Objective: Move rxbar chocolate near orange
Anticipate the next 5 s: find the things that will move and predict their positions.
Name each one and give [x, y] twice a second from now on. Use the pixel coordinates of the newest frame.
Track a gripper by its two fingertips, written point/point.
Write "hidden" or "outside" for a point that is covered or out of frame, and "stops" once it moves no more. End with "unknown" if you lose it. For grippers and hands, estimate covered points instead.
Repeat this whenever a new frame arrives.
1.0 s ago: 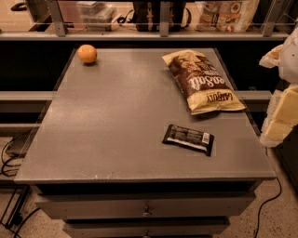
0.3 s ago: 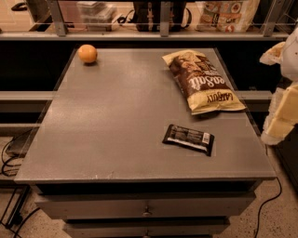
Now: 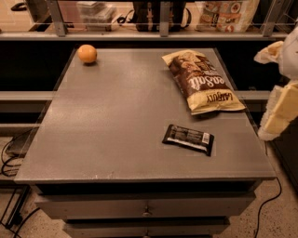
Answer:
white robot gripper with tan fingers: [255, 59]/[264, 137] [236, 69]/[245, 139] [230, 76]/[236, 142] [221, 88]/[224, 152] [210, 101]/[211, 162] [199, 114]/[197, 173] [192, 121]/[188, 170] [187, 124]/[181, 159] [183, 128]/[180, 146] stops

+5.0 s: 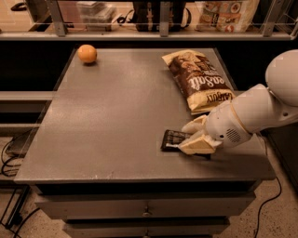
black rxbar chocolate bar: [187, 144] [184, 123] [181, 102] [178, 90] [174, 92] [159, 91] [147, 84] [139, 75] [134, 69] [122, 65] [111, 63]
white robot gripper with tan fingers: [182, 130]/[179, 147] [179, 109]/[177, 127] [176, 88]/[175, 106] [174, 76]/[172, 94] [171, 79]/[168, 96] [159, 78]/[152, 93] [147, 72]/[139, 85] [139, 64]/[131, 76] [134, 59]/[126, 68] [121, 56]/[113, 65] [109, 54]/[101, 62]

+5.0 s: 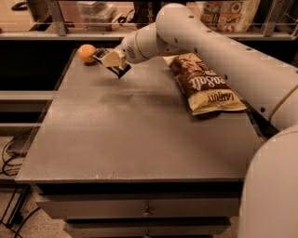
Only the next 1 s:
black rxbar chocolate bar: [111, 63] [103, 61] [101, 61]
white robot gripper with tan fingers: [109, 54]/[101, 62] [102, 52]/[94, 60] [99, 52]/[92, 59]

